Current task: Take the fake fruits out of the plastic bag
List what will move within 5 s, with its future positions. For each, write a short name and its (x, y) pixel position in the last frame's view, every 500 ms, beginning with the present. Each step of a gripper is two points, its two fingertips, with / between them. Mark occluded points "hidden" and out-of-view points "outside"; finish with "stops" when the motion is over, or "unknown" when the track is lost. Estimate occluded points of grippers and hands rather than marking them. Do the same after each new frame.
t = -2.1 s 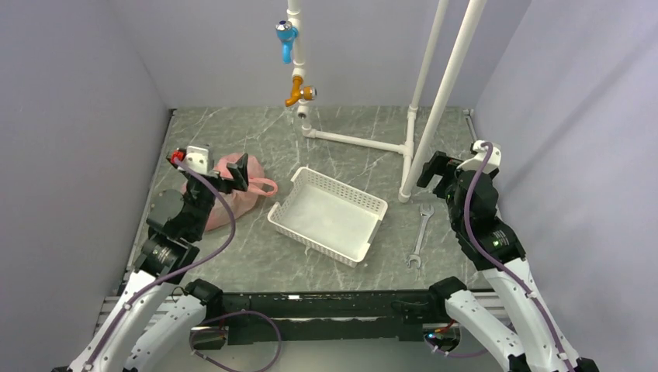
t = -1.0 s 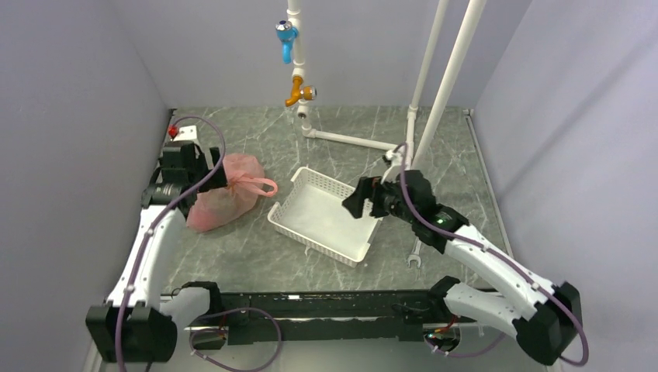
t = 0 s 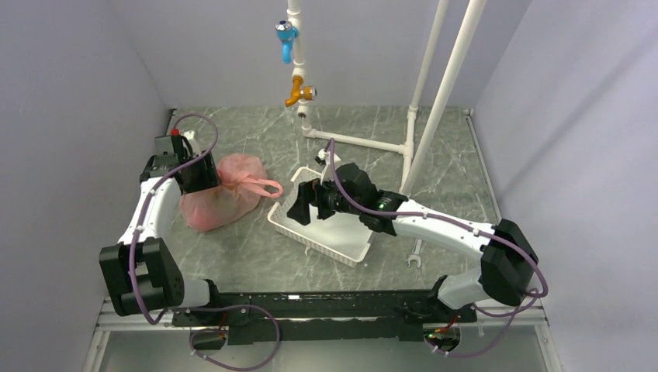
pink plastic bag: (225, 192) (225, 193) (228, 199) (233, 206) (236, 206) (239, 208) (239, 208) (239, 208) (240, 204) (244, 193) (245, 184)
robot's left gripper: (203, 186)/(220, 182) (212, 187)/(212, 187) (223, 193)/(223, 193) (229, 202)/(229, 202) (233, 202)/(233, 202) (235, 200)/(235, 200) (236, 200)/(236, 200) (236, 200)/(236, 200) (236, 201)/(236, 201) (232, 198)/(232, 198) (219, 195)/(219, 195)
robot's right gripper: (288, 214)/(310, 203) (284, 215)/(307, 204) (256, 197)/(281, 188) (240, 203)/(257, 198) (232, 184)/(249, 181) (233, 187)/(252, 182) (228, 183)/(248, 177) (234, 181)/(245, 178) (239, 177)/(242, 176) (253, 158)/(253, 158) (256, 143)/(257, 143)

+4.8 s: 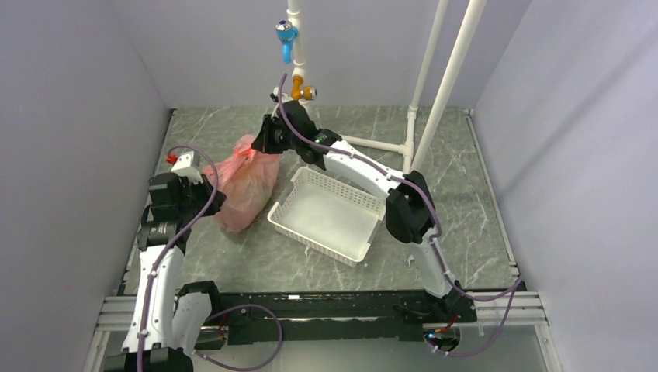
pink plastic bag: (245, 185) (245, 183) (244, 188) (244, 194) (244, 196) (244, 197) (241, 201) stops
robot's left gripper: (224, 195)/(224, 195) (211, 195)/(221, 193) (211, 187)/(232, 186) (232, 174)/(252, 177) (232, 174)/(250, 178) (241, 179)/(242, 179) (220, 188)/(220, 188) (214, 204)/(214, 204) (218, 203)/(218, 203) stops
robot's right gripper: (254, 145)/(255, 145) (253, 142)/(253, 142) (258, 160)/(258, 160) (258, 162)/(259, 162) (257, 165)/(257, 165) (256, 167)/(256, 167) (256, 164)/(257, 164) (253, 159)/(257, 159) (252, 174)/(269, 170) (247, 175)/(256, 175) (242, 172)/(250, 173)

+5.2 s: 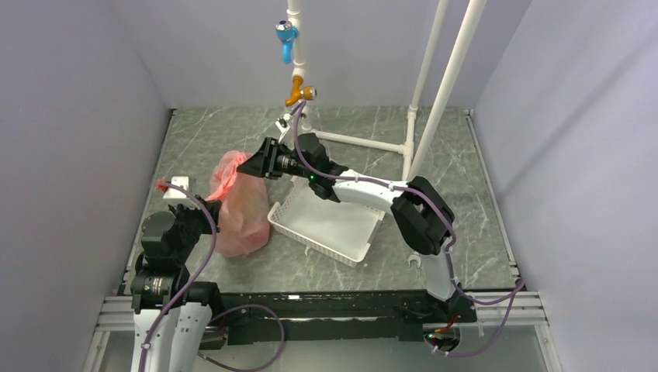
robot's left gripper: (219, 201)/(219, 201) (220, 201)/(220, 201) (221, 201)/(221, 201) (222, 201)/(222, 201) (223, 203)/(223, 203) (231, 215)/(231, 215) (204, 195)/(231, 194) (202, 162)/(231, 160) (208, 167)/(236, 167) (218, 167)/(225, 167) (220, 162)/(220, 162)
robot's right gripper: (238, 169)/(245, 169) (242, 177)/(249, 179) (245, 161)/(253, 166) (241, 165)/(247, 170) (236, 154)/(236, 154) (232, 140)/(232, 140) (241, 164)/(256, 163) (249, 176)/(266, 170) (232, 192)/(249, 184) (231, 192)/(246, 186) (216, 203)/(226, 196)

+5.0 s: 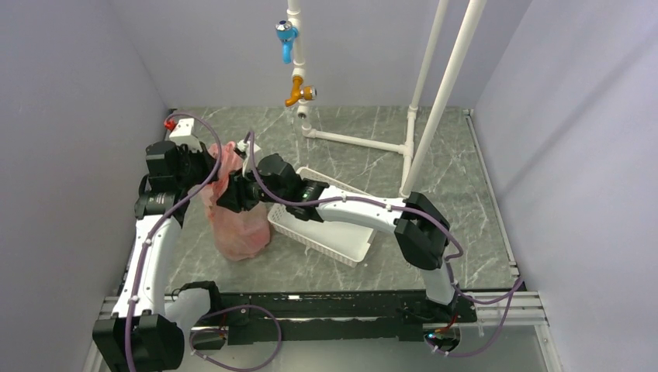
pink plastic bag: (235, 204) (226, 180) (229, 193) (226, 200) (228, 206) (230, 210) (231, 214) (228, 214) (214, 200) (208, 154) (209, 169)
yellow fake bananas: hidden (223, 180) hidden (228, 209) hidden hidden hidden hidden hidden (217, 153) (215, 174)
robot's left gripper: (219, 162)/(219, 162) (201, 135)/(201, 135) (207, 164)/(207, 164) (203, 165)/(203, 165) (203, 169)/(203, 169) (189, 185)/(216, 172) (191, 206)/(213, 195) (208, 189)/(208, 189) (168, 128)/(168, 128) (157, 116)/(157, 116) (178, 192)/(178, 192)
robot's right gripper: (218, 201)/(224, 197) (235, 204)/(236, 202) (248, 250)/(255, 235) (248, 203)/(264, 195) (251, 178)/(263, 178) (264, 182)/(264, 182) (263, 182)/(263, 182) (271, 197)/(271, 197) (258, 156)/(258, 156) (252, 136)/(252, 136) (264, 230)/(268, 227)

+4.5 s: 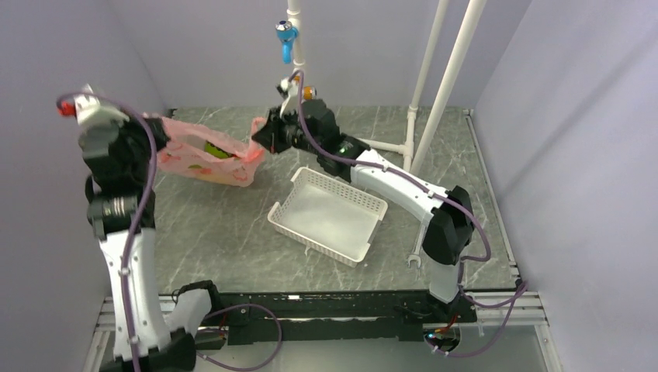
pink plastic bag: (209, 154) (209, 169) (209, 185) (211, 189) (211, 192) (211, 192) (213, 185) (215, 182) (221, 187) (227, 188) (225, 190)
yellow fake bananas: (217, 153) (215, 174) (213, 195) (220, 200) hidden hidden hidden (236, 184) (240, 186) stops
robot's left gripper: (157, 118)/(157, 118) (178, 192)/(178, 192) (180, 195)/(180, 195) (191, 201)/(191, 201) (194, 211)/(194, 211) (201, 214)/(201, 214) (212, 216)/(212, 216) (199, 220)/(221, 212) (190, 188)/(211, 182) (209, 183)/(236, 183) (205, 189)/(228, 194)
robot's right gripper: (252, 138)/(253, 138) (264, 229)/(268, 226) (279, 207)/(302, 192) (225, 183)/(234, 176) (219, 207)/(223, 204) (229, 204)/(234, 200) (230, 173)/(246, 163) (228, 185)/(248, 171) (238, 180)/(257, 173) (259, 181)/(276, 176) (269, 178)/(286, 173)

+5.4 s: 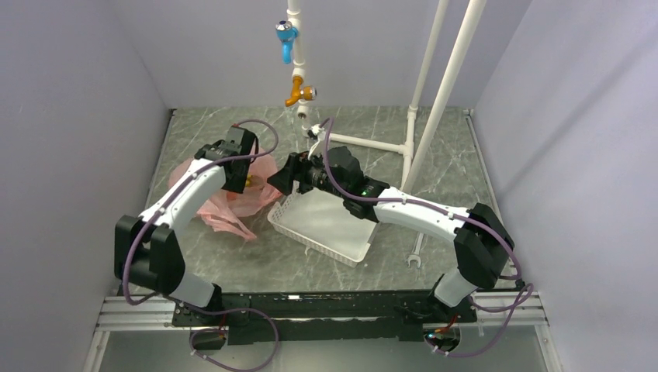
yellow fake bananas: (242, 183) (235, 186) (233, 192) (234, 191) hidden (245, 196) (245, 196) (244, 195) (243, 192) (246, 194) (246, 196)
robot's left gripper: (209, 184)/(229, 189) (210, 181)/(210, 181) (212, 188)/(212, 188) (196, 199)/(225, 195) (224, 227)/(250, 226) (235, 242)/(261, 235) (241, 251)/(259, 236) (240, 246)/(249, 236) (245, 219)/(245, 219) (237, 222)/(237, 222) (232, 229)/(232, 229)
robot's right gripper: (269, 179)/(286, 173) (248, 197)/(260, 188) (237, 200)/(244, 195) (215, 215)/(219, 212) (248, 196)/(255, 196) (280, 177)/(288, 178) (284, 180)/(292, 180) (285, 178)/(293, 178) (267, 191)/(276, 185) (248, 202)/(258, 195) (236, 227)/(245, 221)

